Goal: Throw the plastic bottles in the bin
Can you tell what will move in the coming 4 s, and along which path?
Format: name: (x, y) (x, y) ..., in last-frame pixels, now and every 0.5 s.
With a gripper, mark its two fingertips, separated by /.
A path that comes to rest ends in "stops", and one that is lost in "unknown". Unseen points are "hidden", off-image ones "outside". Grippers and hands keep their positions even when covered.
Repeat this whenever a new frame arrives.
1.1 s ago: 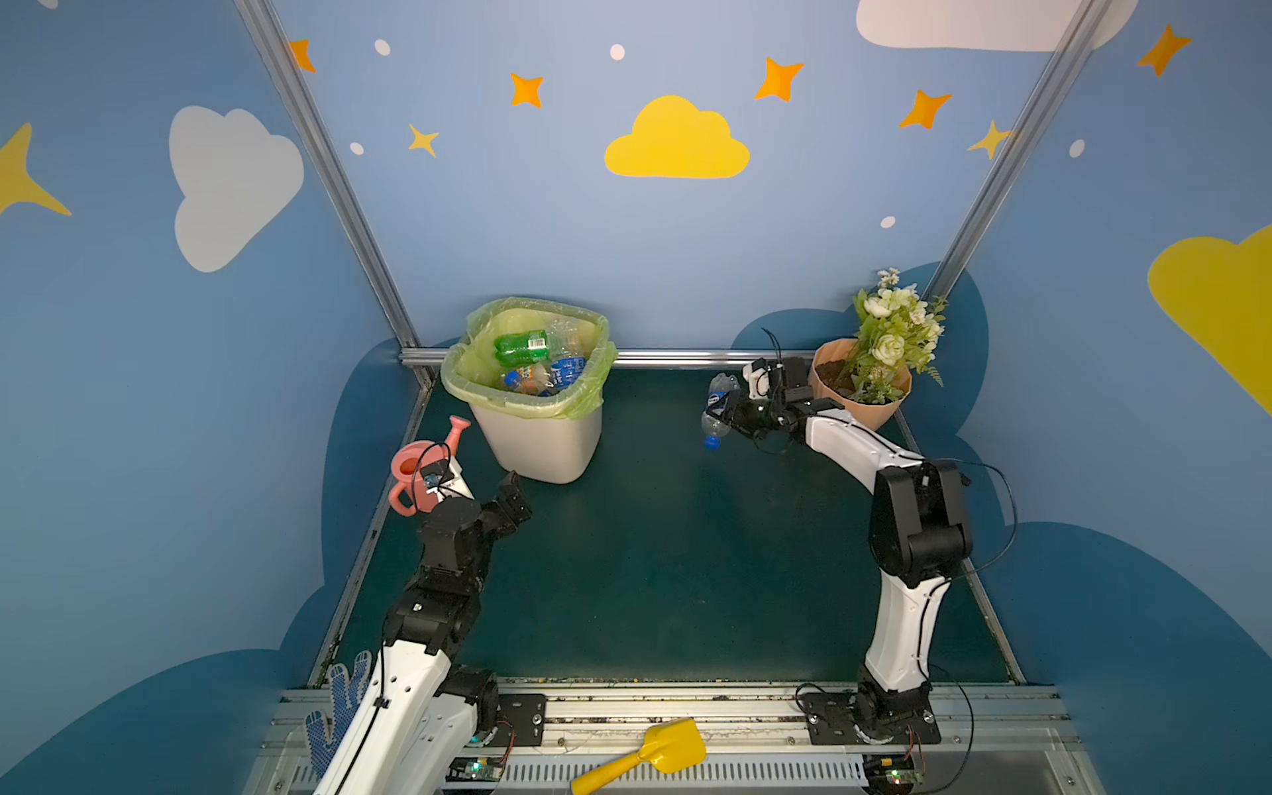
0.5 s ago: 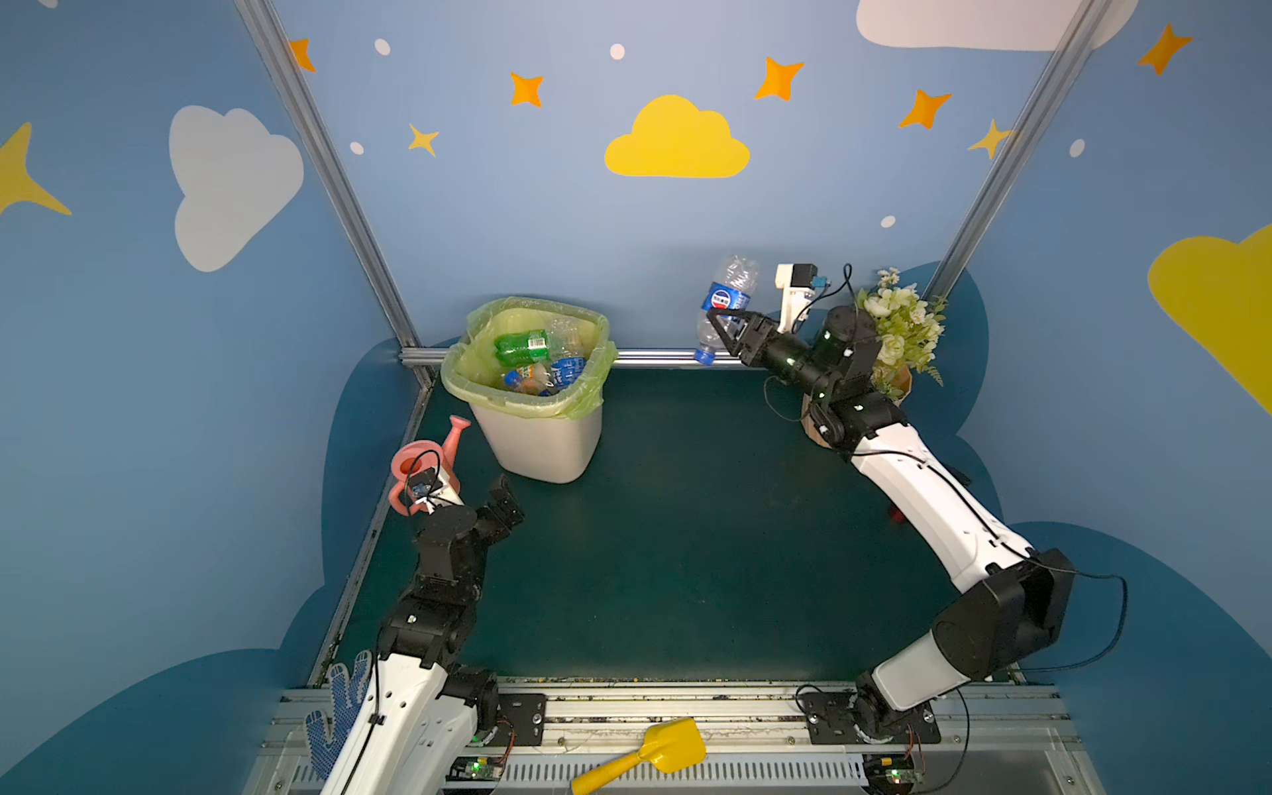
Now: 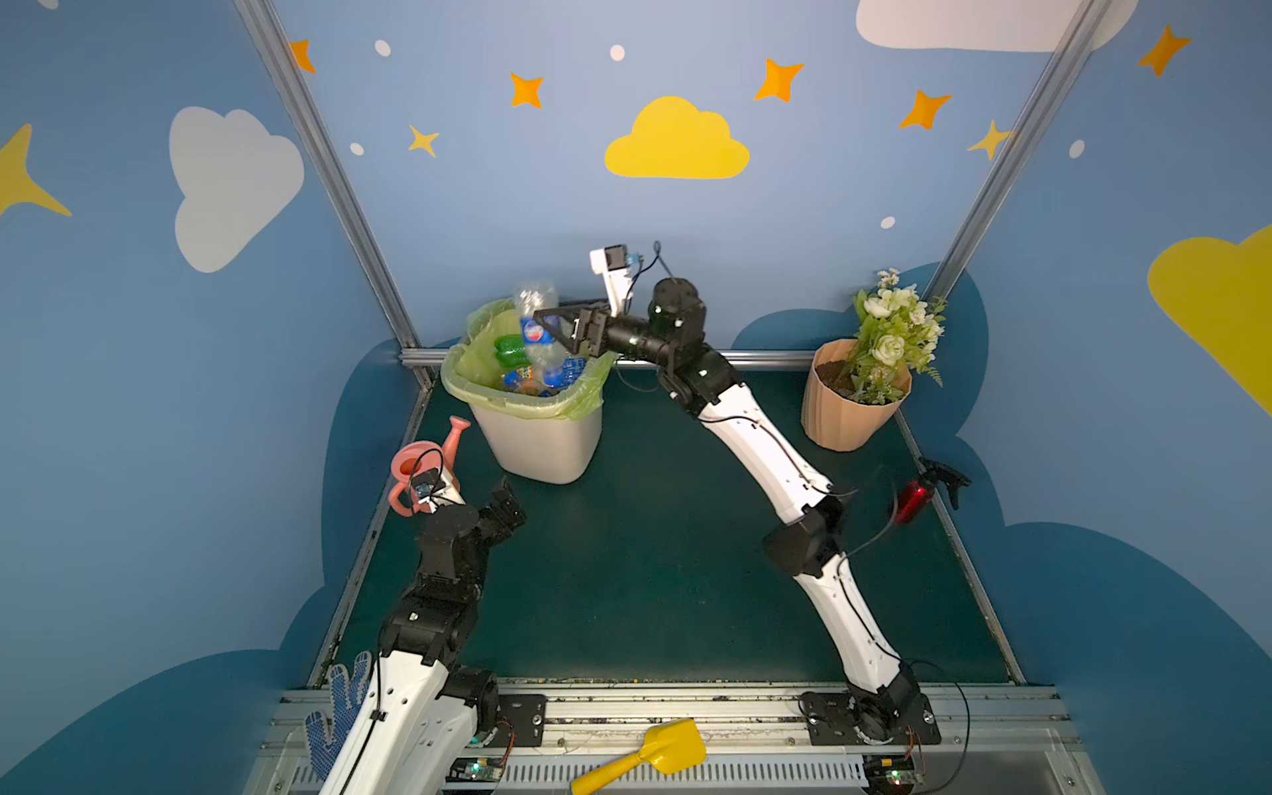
clear plastic bottle with blue label: (537, 324) (517, 367) (509, 384) stops
right gripper: (535, 316)/(551, 304) (638, 325)/(671, 307) (739, 424)/(762, 405) (814, 529)/(818, 510) (806, 510)/(806, 487) stops

